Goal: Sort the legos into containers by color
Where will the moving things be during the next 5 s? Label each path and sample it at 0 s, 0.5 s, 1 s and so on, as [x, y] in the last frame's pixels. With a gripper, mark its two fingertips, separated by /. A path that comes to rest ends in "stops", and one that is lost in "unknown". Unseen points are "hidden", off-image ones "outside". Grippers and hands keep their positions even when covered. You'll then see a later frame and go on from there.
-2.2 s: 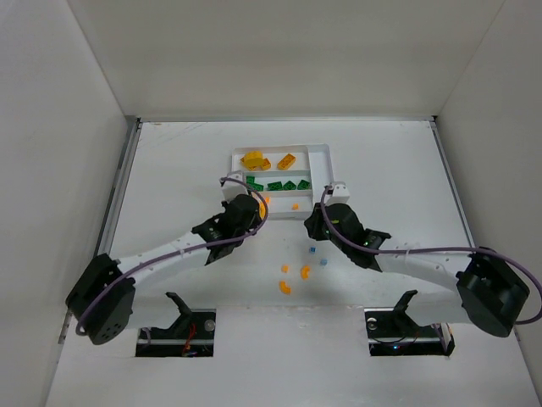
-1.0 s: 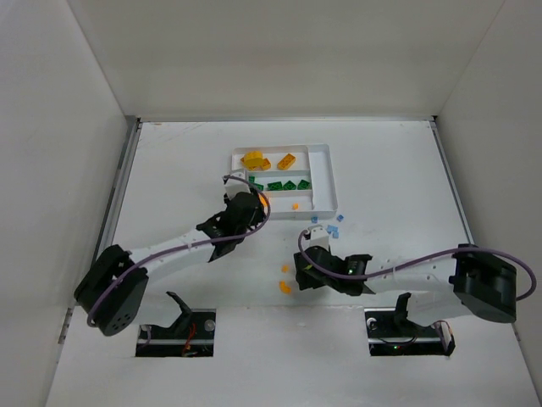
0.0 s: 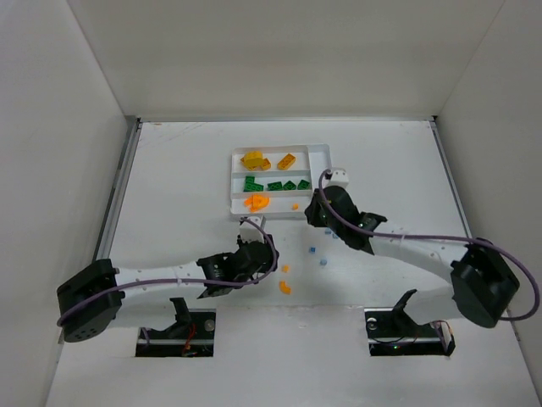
small orange lego: [285, 269] hidden hidden hidden hidden hidden [270, 204] stops
robot's left gripper: [265, 251]/[278, 252] [272, 262]/[285, 265] [280, 265]/[291, 268] [282, 260]/[287, 261] [270, 197]/[275, 196] [264, 199]/[275, 197] [249, 202]/[262, 200] [224, 213]/[236, 208] [224, 223]/[236, 218] stops
robot's right gripper: [307, 211]/[310, 211] [294, 200]/[305, 200] [307, 208]/[319, 209] [314, 229]/[324, 230] [301, 258]/[311, 256] [284, 283]/[299, 274] [276, 292]/[287, 283] [280, 289]/[283, 287] [280, 263]/[284, 261] [273, 290]/[282, 281] [276, 280]/[279, 278]

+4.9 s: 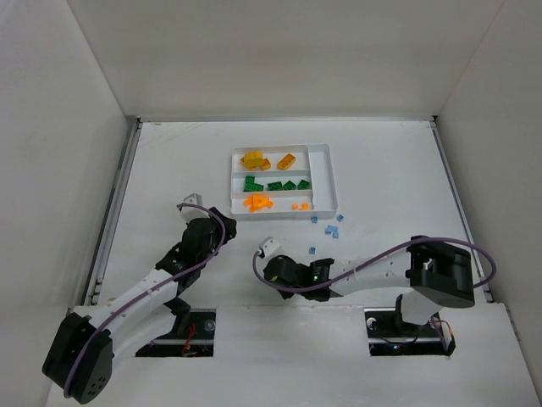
small blue lego: [313, 250] [313, 250] [313, 250] [313, 250] hidden hidden hidden hidden [318, 192] stops
small blue lego: hidden [324, 262] [324, 262] [324, 262] [324, 262] [324, 262] [324, 262] [324, 262] hidden hidden [318, 200]
robot's left gripper: [222, 225]/[233, 220] [233, 230]/[244, 226] [265, 252]/[277, 252] [293, 252]/[304, 254] [306, 249]/[316, 252] [307, 246]/[312, 247] [321, 186]/[326, 186] [314, 187]/[324, 187] [287, 204]/[297, 204] [281, 229]/[291, 230] [297, 234]/[306, 235]
robot's right gripper: [277, 284]/[279, 282] [276, 208]/[279, 207] [273, 198]/[279, 196] [296, 195]/[301, 195] [331, 222]/[336, 223] [334, 236]/[341, 238] [328, 245]/[335, 247] [323, 258]/[333, 259] [321, 260]/[326, 260] [325, 230]/[328, 231] [321, 191]/[330, 193]

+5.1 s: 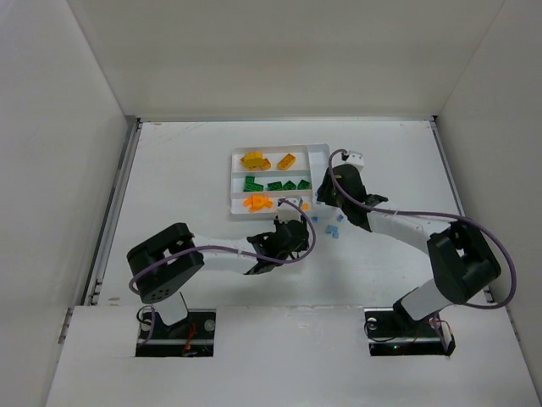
small blue lego: [314, 220] hidden hidden hidden hidden hidden [318, 198] stops
robot's left gripper: [298, 232]/[308, 233] [306, 225]/[316, 226] [311, 218]/[319, 218] [308, 224]/[314, 224] [315, 198]/[321, 198] [307, 190]/[318, 189] [284, 211]/[295, 212] [274, 219]/[285, 219] stops
robot's right gripper: [320, 190]/[330, 192] [341, 213]/[346, 214] [341, 212]/[347, 214] [342, 211]/[349, 213] [344, 210]/[351, 212] [345, 215]/[350, 217] [343, 221]/[350, 224] [337, 214]/[344, 216] [336, 216]/[341, 218] [350, 205]/[360, 209] [345, 210]/[356, 211]

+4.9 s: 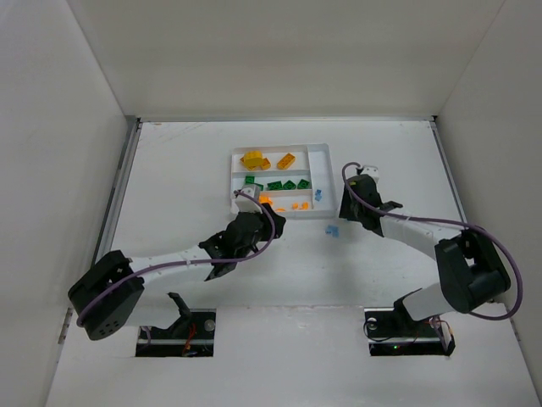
small blue lego: hidden hidden hidden hidden hidden [348, 218] hidden hidden [327, 197] stops
robot's left gripper: [274, 218]/[284, 218] [274, 219]/[285, 219] [273, 219]/[283, 218] [269, 217]/[279, 216] [265, 214]/[275, 213] [264, 215]/[274, 213] [267, 218]/[277, 217] [292, 234]/[303, 236] [322, 236]/[331, 238] [318, 233]/[329, 235] [323, 229]/[333, 231]
robot's right gripper: [344, 209]/[356, 211] [345, 217]/[354, 216] [344, 214]/[351, 213] [346, 217]/[352, 216] [347, 215]/[352, 214] [349, 215]/[351, 215] [339, 190]/[342, 190] [320, 191]/[330, 190] [347, 211]/[349, 211] [345, 220]/[351, 222] [345, 225]/[351, 227]

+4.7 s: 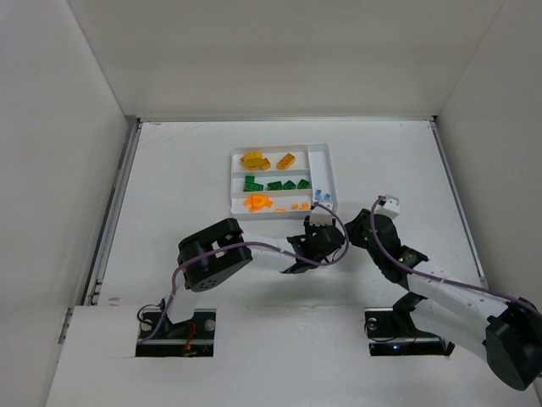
robot's left gripper: [320, 232]/[330, 234] [324, 228]/[332, 229] [317, 228]/[322, 228] [316, 192]/[321, 192] [314, 190]/[324, 190] [285, 188]/[295, 186] [259, 208]/[269, 207] [257, 213]/[266, 212] stops
robot's right gripper: [346, 225]/[351, 227] [345, 224]/[351, 226] [337, 234]/[345, 236] [335, 233]/[344, 236] [333, 233]/[342, 235] [335, 233]/[341, 235] [334, 234]/[337, 234] [330, 196]/[334, 197] [338, 204]/[340, 205] [336, 220]/[336, 220] [324, 228]/[324, 228]

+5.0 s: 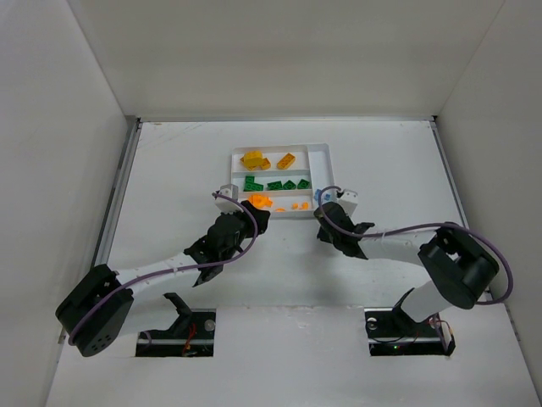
flat blue lego plate: hidden [330, 232] [330, 232] hidden [302, 242] hidden hidden hidden hidden hidden [328, 196]
robot's left gripper: [259, 212]/[268, 211] [260, 213]/[269, 212] [259, 214]/[268, 212] [256, 211]/[265, 209] [256, 211]/[264, 209] [253, 210]/[262, 209] [213, 206]/[221, 201] [208, 208]/[215, 202] [209, 209]/[217, 203] [206, 211]/[217, 203] [204, 214]/[216, 203]
robot's right gripper: [323, 229]/[323, 229] [337, 220]/[337, 220] [339, 227]/[339, 227] [319, 237]/[319, 237] [307, 241]/[315, 240] [300, 242]/[311, 236] [297, 239]/[304, 235] [300, 238]/[302, 237] [305, 221]/[307, 220] [323, 191]/[329, 191] [330, 165]/[343, 166]

